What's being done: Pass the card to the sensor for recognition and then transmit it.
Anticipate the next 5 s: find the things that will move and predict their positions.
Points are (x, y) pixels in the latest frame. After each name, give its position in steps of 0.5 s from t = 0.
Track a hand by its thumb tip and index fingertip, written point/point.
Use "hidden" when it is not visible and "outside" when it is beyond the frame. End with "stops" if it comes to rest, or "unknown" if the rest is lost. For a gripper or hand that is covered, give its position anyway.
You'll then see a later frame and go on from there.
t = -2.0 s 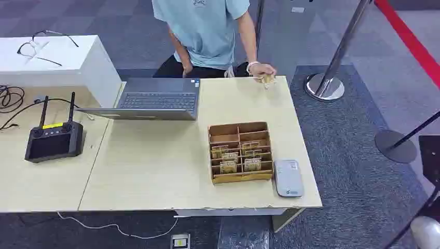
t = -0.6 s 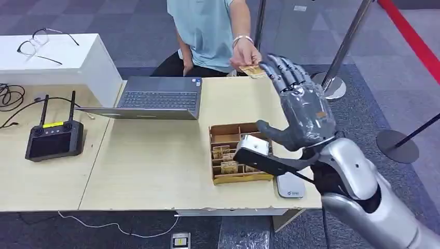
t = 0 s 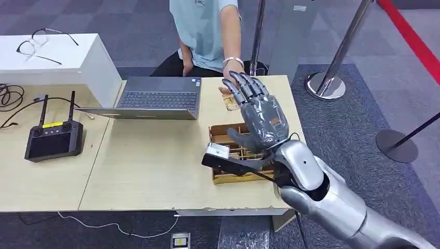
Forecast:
gold hotel card: (232, 102) (228, 122) (224, 129) (226, 126) (228, 123) (251, 115) hidden hidden hidden hidden hidden
robot hand: (229, 131)/(223, 80) (226, 136)/(220, 85) (223, 140)/(217, 93) (226, 134)/(223, 106) (230, 127)/(229, 118) (254, 119)/(252, 109) (270, 119)/(266, 109) (269, 114)/(265, 104) (265, 108)/(261, 98) (270, 120)/(267, 111) (278, 124)/(274, 115)
human hand on the right: (229, 95)/(236, 100) (226, 112)/(233, 119) (221, 119)/(229, 125) (223, 118)/(231, 121) (224, 117)/(232, 117) (218, 94)/(224, 103) (213, 96)/(219, 107) stops

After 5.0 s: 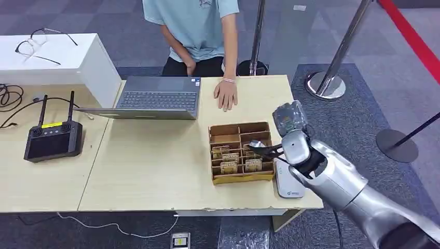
gold hotel card: hidden hidden hidden hidden hidden hidden (291, 115) (294, 113) (294, 125) (288, 136) hidden
robot hand: (278, 124)/(274, 115) (272, 125)/(268, 116) (262, 129)/(257, 120) (263, 139)/(258, 130) (274, 140)/(270, 132) (285, 131)/(282, 122) (295, 119)/(293, 110) (296, 117)/(297, 108) (297, 129)/(296, 120) (288, 142)/(285, 133) (278, 154)/(276, 145)
human hand on the left: (195, 70)/(190, 77) (193, 70)/(188, 76) (191, 69)/(185, 75) (190, 68)/(184, 73) (190, 67)/(184, 72) (191, 68)/(185, 73) (192, 69)/(186, 76) (192, 69)/(188, 76) (192, 69)/(189, 76) (191, 68)/(187, 75) (191, 66)/(184, 71)
human hand on the right: (215, 97)/(220, 108) (215, 97)/(220, 108) (215, 97)/(220, 108) (214, 97)/(220, 108) (213, 97)/(219, 108) (212, 97)/(219, 108) (212, 97)/(219, 108) (213, 97)/(220, 109) (216, 99)/(221, 110) (217, 96)/(221, 108) (221, 87)/(220, 99)

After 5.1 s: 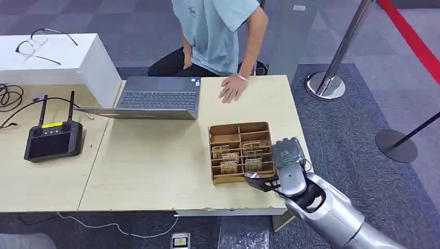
gold hotel card: hidden hidden hidden hidden hidden hidden (257, 111) (258, 108) (260, 106) (271, 110) (287, 117)
robot hand: (276, 156)/(274, 147) (277, 160)/(274, 152) (278, 160)/(275, 151) (275, 150)/(272, 141) (272, 140)/(270, 131) (267, 127)/(265, 118) (260, 116)/(261, 104) (260, 113)/(262, 100) (262, 113)/(266, 101) (274, 116)/(278, 105) (291, 121)/(295, 108)
human hand on the right: (221, 85)/(219, 98) (223, 86)/(219, 98) (223, 87)/(220, 98) (223, 87)/(220, 98) (223, 87)/(219, 98) (227, 89)/(228, 100) (235, 92)/(242, 103) (239, 90)/(245, 102) (250, 96)/(250, 107) (266, 107)/(264, 115) (276, 116)/(283, 120)

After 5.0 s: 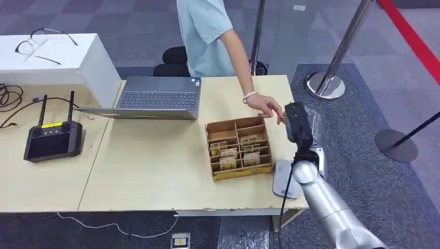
gold hotel card: (287, 117) (289, 96) hidden hidden hidden (158, 36) hidden hidden hidden hidden hidden
robot hand: (291, 121)/(295, 108) (292, 98)/(293, 78) (264, 108)/(270, 93) (261, 111)/(269, 94) (258, 114)/(269, 94) (255, 120)/(267, 99) (250, 140)/(261, 117) (247, 160)/(247, 129) (243, 160)/(246, 128) (248, 162)/(248, 138) (248, 160)/(247, 141)
human hand on the left: outside outside outside outside outside outside (155, 54)/(150, 54) (177, 71)/(171, 73) (176, 74)/(173, 78) stops
human hand on the right: (276, 116)/(283, 120) (285, 96)/(289, 102) (265, 100)/(271, 102) (227, 78)/(229, 79) (189, 55)/(188, 57) (161, 39)/(158, 41) (173, 48)/(173, 52) (186, 65)/(187, 70) stops

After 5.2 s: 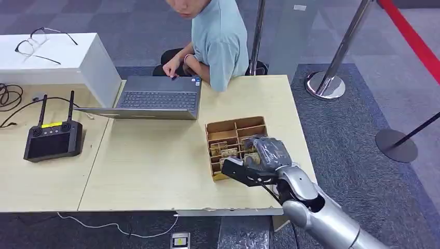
robot hand: (247, 160)/(246, 142) (249, 161)/(248, 150) (249, 162)/(247, 151) (247, 161)/(246, 149) (246, 159)/(244, 147) (244, 158)/(242, 145) (244, 158)/(243, 145) (246, 158)/(245, 144) (248, 159)/(246, 147) (250, 161)/(248, 149) (252, 163)/(250, 151)
human hand on the left: (177, 74)/(173, 78) (177, 74)/(173, 78) (177, 74)/(173, 78) (173, 74)/(169, 77) (168, 74)/(162, 76) (162, 75)/(155, 75) stops

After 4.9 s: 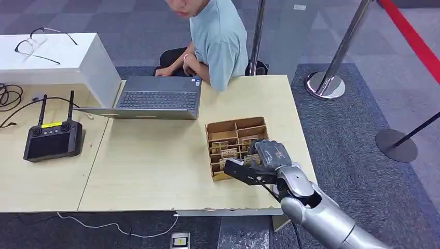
gold hotel card: (252, 160) (252, 161) (252, 161) (252, 162) (252, 161) (250, 156) (247, 151) (245, 147) (239, 139) (235, 134) (232, 130)
robot hand: (252, 163)/(250, 151) (252, 163)/(250, 151) (252, 163)/(250, 152) (252, 163)/(250, 152) (251, 163)/(250, 151) (249, 159)/(247, 148) (246, 155)/(245, 145) (244, 151)/(243, 142) (238, 143)/(237, 135) (235, 138)/(233, 130) (232, 134)/(230, 127)

